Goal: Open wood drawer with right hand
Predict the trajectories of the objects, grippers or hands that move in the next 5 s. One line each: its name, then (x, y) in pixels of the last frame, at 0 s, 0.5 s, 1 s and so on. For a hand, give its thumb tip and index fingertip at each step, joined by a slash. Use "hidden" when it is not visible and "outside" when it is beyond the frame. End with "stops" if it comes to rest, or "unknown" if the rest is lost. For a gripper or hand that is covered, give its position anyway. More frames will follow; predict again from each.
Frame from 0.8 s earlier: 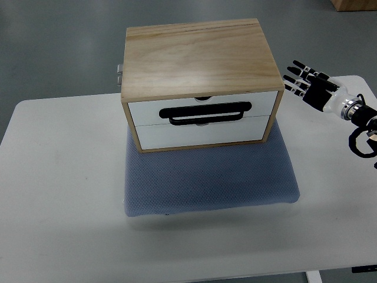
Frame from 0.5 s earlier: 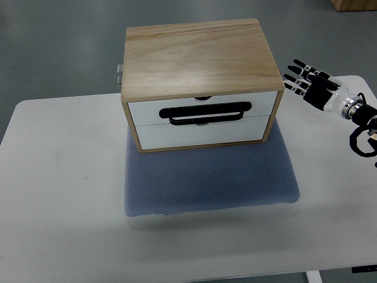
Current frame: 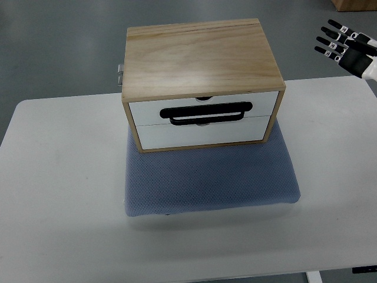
white wooden drawer with black handle: (203, 109) (203, 109) (203, 109) (203, 109) (203, 109) (203, 109) (203, 110) (202, 113) (204, 115) (206, 117) (206, 118)
right robot hand: (345, 42)/(329, 21) outside (232, 73)/(198, 13) (225, 113)/(188, 62) (222, 142)/(184, 99) (225, 146)/(189, 106) (227, 151)/(193, 112) (226, 156)/(190, 118) (229, 160)/(196, 122) (233, 161)/(204, 123) (236, 163)/(206, 124)

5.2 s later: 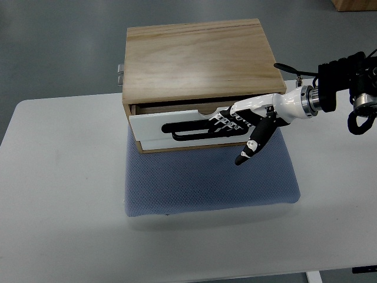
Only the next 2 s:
right robot hand: (236, 164)/(206, 124) (240, 172)/(201, 132) (244, 180)/(202, 140) (247, 85)/(210, 38) outside

